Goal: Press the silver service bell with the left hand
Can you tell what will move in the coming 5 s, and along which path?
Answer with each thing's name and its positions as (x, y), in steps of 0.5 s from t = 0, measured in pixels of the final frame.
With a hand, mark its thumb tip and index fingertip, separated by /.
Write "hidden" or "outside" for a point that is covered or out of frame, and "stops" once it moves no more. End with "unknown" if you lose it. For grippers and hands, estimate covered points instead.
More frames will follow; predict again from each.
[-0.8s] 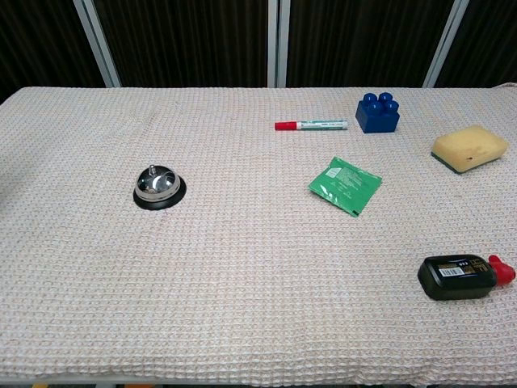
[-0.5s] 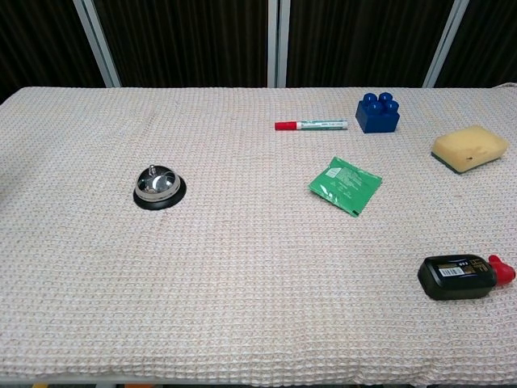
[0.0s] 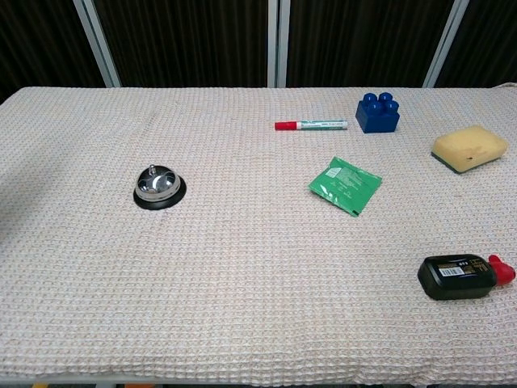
left robot hand: outside (104, 208)/(135, 152) (153, 217)/(180, 164) (161, 217)/(185, 166) (163, 219)/(184, 172) (164, 216)/(182, 171) (168, 218)/(185, 172) (174, 219)/(191, 172) (179, 208)/(196, 160) (179, 215)/(194, 169) (181, 215)/(197, 168)

